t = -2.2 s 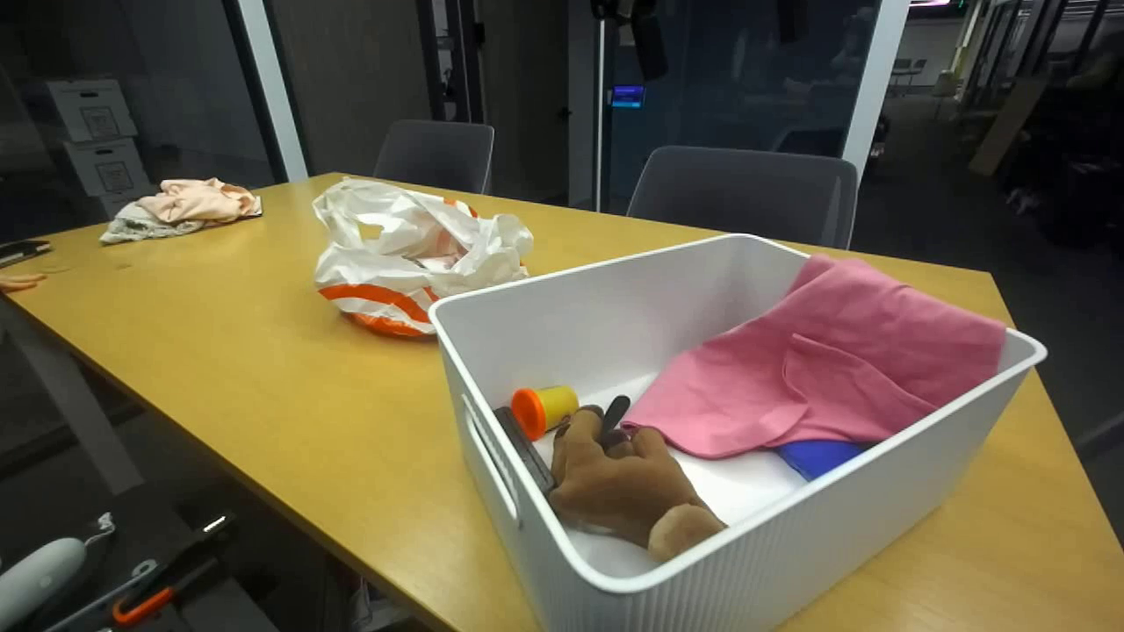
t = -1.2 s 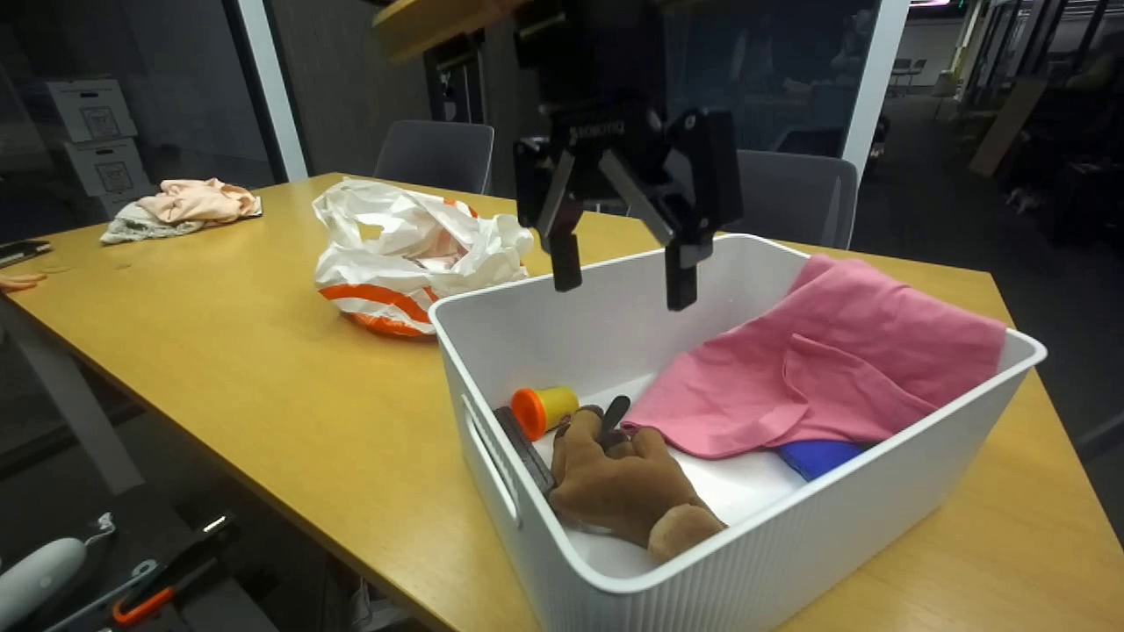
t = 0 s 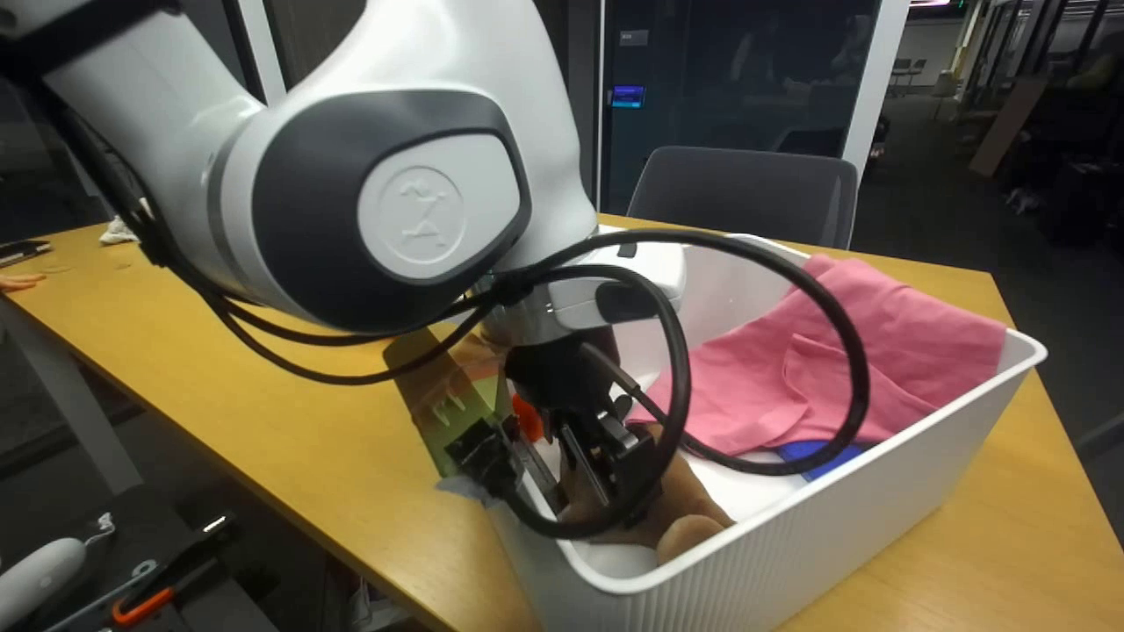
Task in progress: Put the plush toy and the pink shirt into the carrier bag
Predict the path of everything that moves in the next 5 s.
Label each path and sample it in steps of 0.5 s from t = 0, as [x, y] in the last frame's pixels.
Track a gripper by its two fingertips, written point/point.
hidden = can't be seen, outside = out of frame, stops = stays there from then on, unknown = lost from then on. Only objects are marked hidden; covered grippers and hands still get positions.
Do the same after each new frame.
brown plush toy: [650, 502] [656, 502] [734, 436] [649, 313] [539, 182] [445, 85] [416, 122] [386, 160] [373, 191] [383, 214] [392, 233]
gripper: [627, 520]/[579, 468] [628, 511]/[610, 492] [665, 444]/[649, 433] [708, 159]/[689, 158] [541, 32]/[525, 30] [402, 80]/[387, 77] [312, 141]/[296, 140] [320, 177]/[305, 178] [392, 188]/[379, 189] [406, 232]/[393, 232] [377, 232]/[364, 232]

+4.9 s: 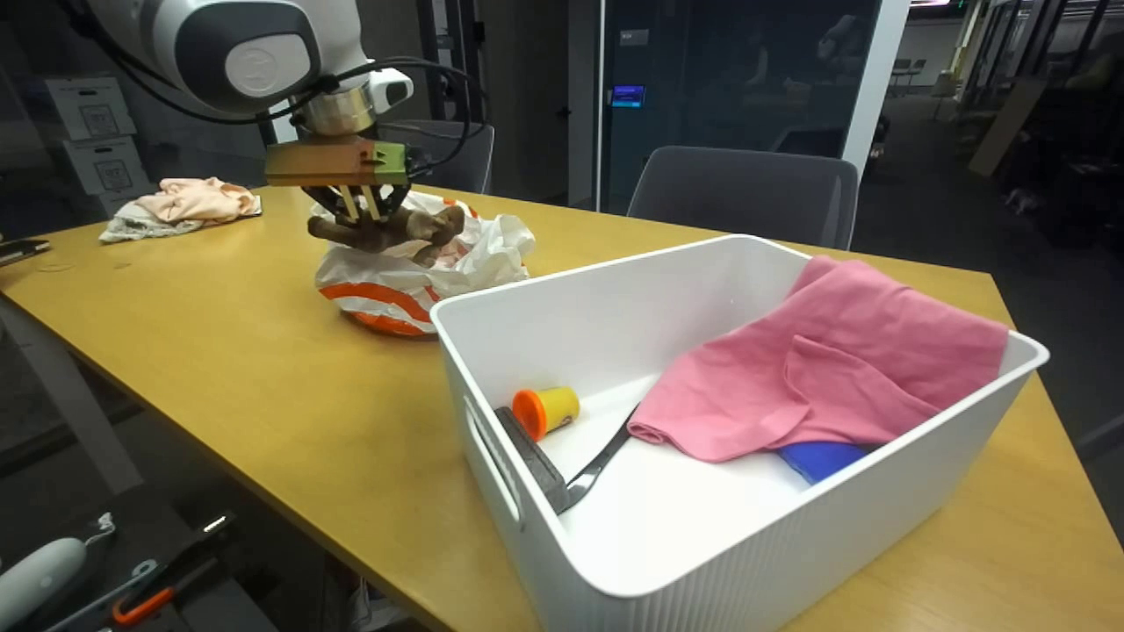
brown plush toy: [390, 230] [398, 239] [406, 249] stops
gripper: [381, 234]/[368, 234] [390, 218]/[376, 218] [423, 218]/[376, 218] [496, 198]/[430, 195] [674, 170]/[591, 178] [766, 148]/[667, 169] [791, 213]/[698, 227] [869, 325]/[778, 331] [825, 396]/[760, 384] [813, 405]/[767, 370] [811, 418]/[781, 387]

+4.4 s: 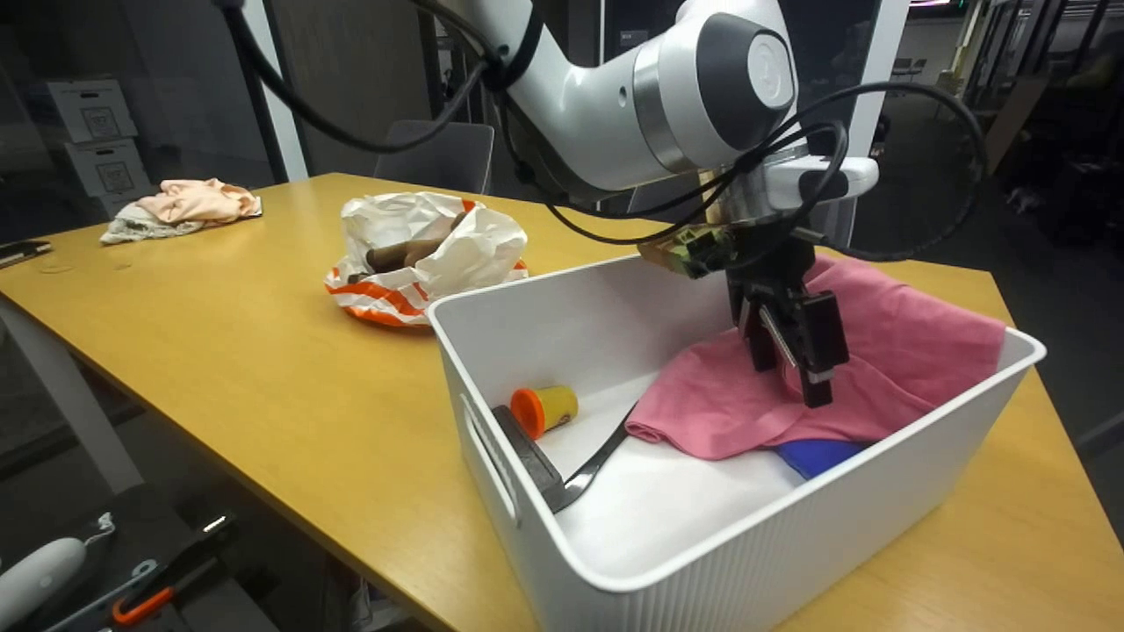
pink shirt: [822, 365] [822, 365] [823, 363] [829, 364] [848, 362] [865, 332] [853, 273] [818, 200] [732, 200] [620, 237] [507, 275]
blue sponge: [832, 460] [832, 460] [832, 458] [835, 454] [847, 448] stops
gripper: [815, 410]/[766, 378] [812, 413]/[777, 379] [804, 411]/[796, 402] [810, 386]/[808, 384] [933, 366]/[928, 364] [931, 223]/[925, 222] [1026, 10]/[1017, 11] outside outside outside [322, 92]/[317, 92]

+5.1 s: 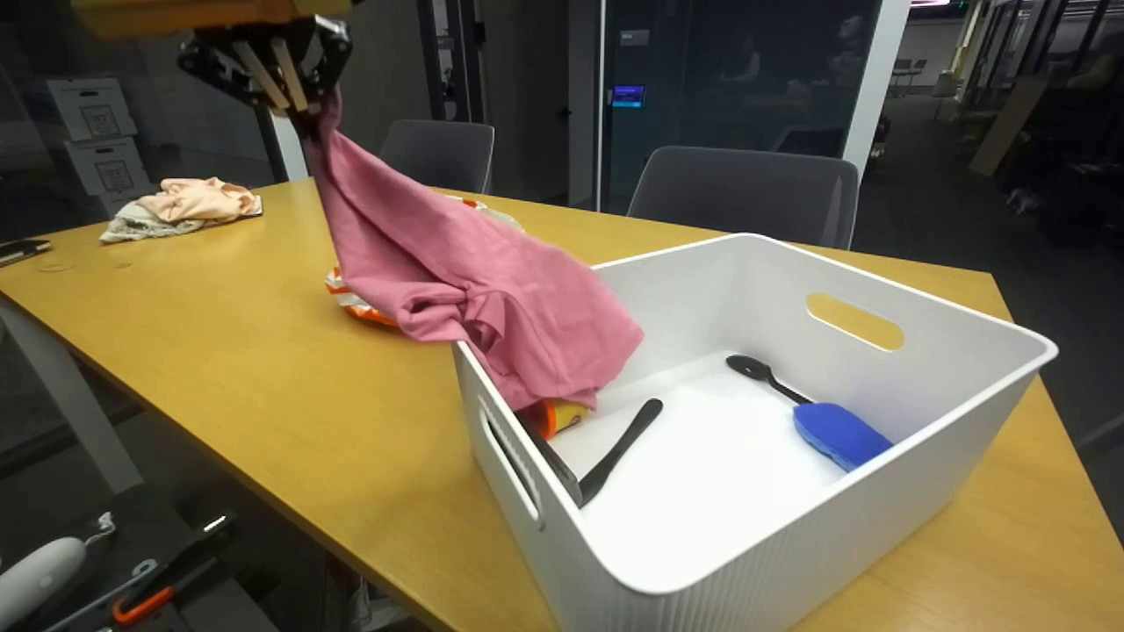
pink shirt: [478, 284] [497, 308] [510, 327] [519, 343] [528, 359] stops
white plastic bin: [734, 441] [734, 441] [747, 447] [766, 458] [785, 468] stops
yellow tub with orange lid: [555, 413] [555, 413] [562, 419] [573, 427] [584, 436] stops
black plastic knife: [613, 458] [613, 458] [622, 464] [637, 472] [651, 481] stops
blue sponge: [855, 449] [855, 449] [873, 458] [900, 470] [927, 483] stops
black plastic spoon: [773, 381] [773, 381] [783, 386] [799, 393] [814, 400] stops
gripper: [313, 135]/[308, 136] [322, 226]/[319, 227] [399, 302]/[364, 314] [521, 279]/[453, 308] [619, 292]/[540, 328] [608, 303]/[530, 336] [660, 211]/[568, 240] [712, 182]/[607, 216] [676, 221]/[566, 249] [613, 266]/[503, 286] [556, 285]/[448, 302]

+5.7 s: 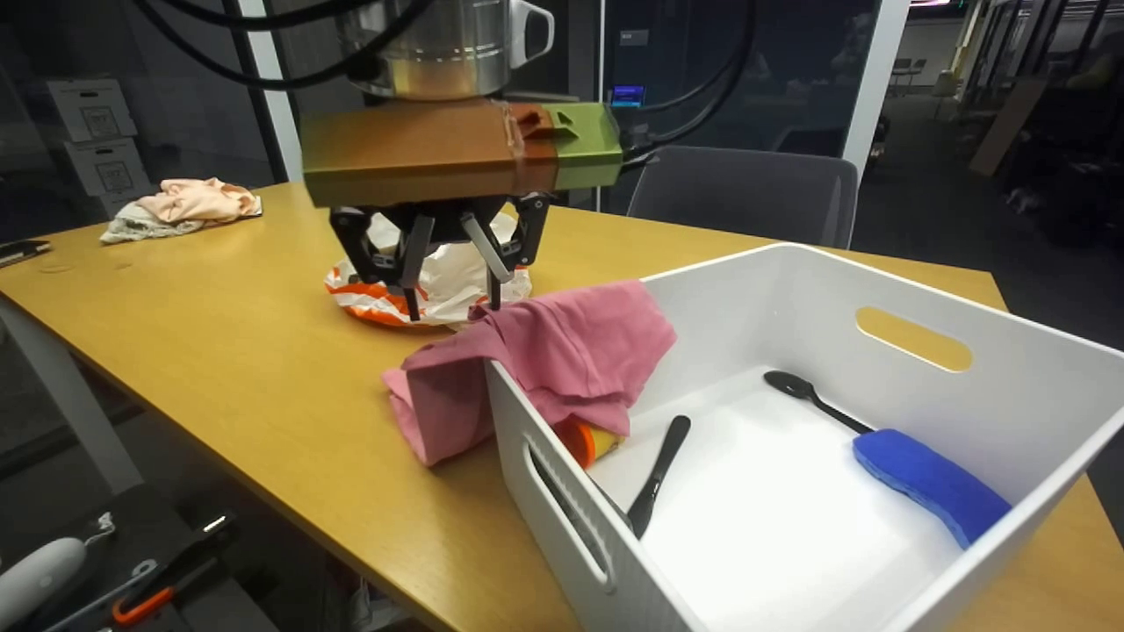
pink shirt: [530, 363] [530, 363] [530, 363] [531, 363] [534, 361] [538, 350] [541, 300] [527, 249] [449, 194] [372, 138] [354, 113]
gripper: [490, 305]/[416, 314] [537, 260]/[436, 288] [539, 255]/[442, 287] [562, 281]/[471, 319] [566, 299]/[488, 335] [550, 305]/[514, 323] [536, 303]/[527, 307] [525, 127]/[516, 132] outside outside [319, 18]/[314, 23]

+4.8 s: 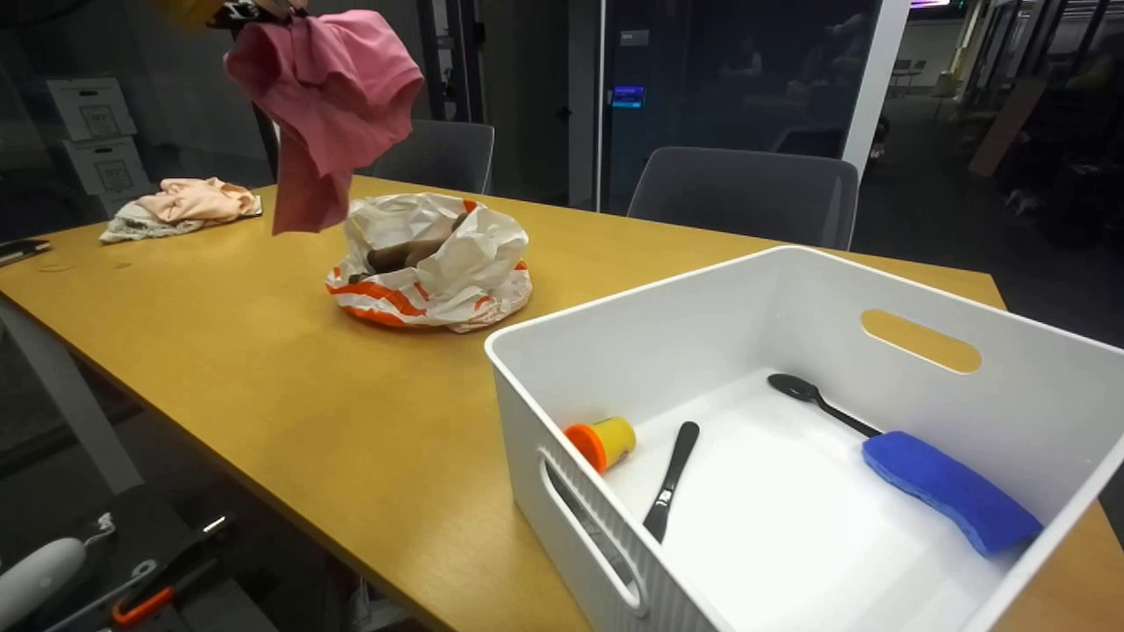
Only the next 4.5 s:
pink shirt: [325, 105] [396, 127] [453, 178] [440, 196] [413, 211] [403, 225] [414, 230] [410, 239] [414, 242] [445, 255]
white and orange carrier bag: [430, 265] [430, 265] [430, 265] [430, 265] [430, 265] [430, 265] [431, 265] [433, 267] [435, 268] [462, 275]
gripper: [313, 20]/[308, 26] [385, 54]/[380, 60] [450, 134]/[446, 139] [431, 158]/[426, 163] [388, 182]/[384, 186] [374, 205]/[369, 209] [398, 217]/[395, 222] [381, 247]/[378, 252] [393, 234]/[379, 259] [444, 217]/[417, 265]

